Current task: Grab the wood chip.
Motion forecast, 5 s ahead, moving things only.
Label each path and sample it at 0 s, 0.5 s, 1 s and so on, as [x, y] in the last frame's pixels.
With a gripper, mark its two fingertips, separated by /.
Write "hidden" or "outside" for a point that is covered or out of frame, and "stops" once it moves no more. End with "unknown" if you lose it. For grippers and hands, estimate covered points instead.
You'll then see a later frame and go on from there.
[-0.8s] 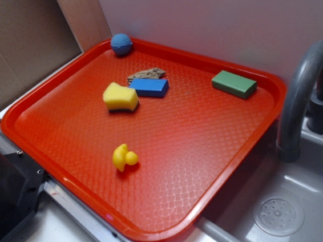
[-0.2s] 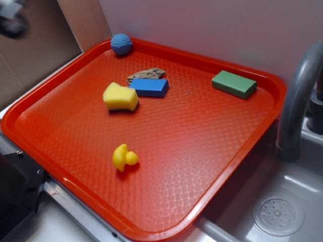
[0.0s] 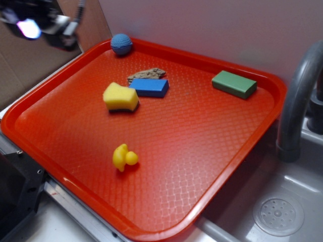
blue block: [149, 87] [149, 87] [149, 87] [149, 87] [149, 87] [149, 87] [135, 100] [129, 106] stops
yellow sponge: [121, 98] [121, 98] [121, 98] [121, 98] [121, 98] [121, 98] [110, 104] [104, 107] stops
robot's right gripper: [46, 35]/[74, 43] [112, 55]/[140, 58] [124, 56]/[152, 59] [131, 51]/[160, 53] [135, 56]/[163, 59] [136, 66]/[165, 70] [133, 75]/[156, 87] [131, 76]/[153, 88] [133, 72]/[155, 85] [145, 63]/[159, 81] [146, 66]/[157, 79]

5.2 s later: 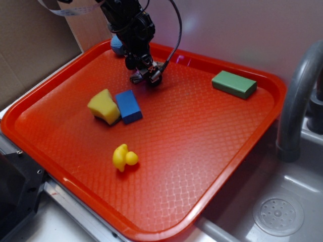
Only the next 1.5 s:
brown wood chip: [147, 73] [142, 70] [117, 54] [92, 39]
robot's right gripper: [147, 67]/[156, 78] [147, 68]/[155, 77] [129, 74]/[139, 80] [100, 38]/[112, 41]

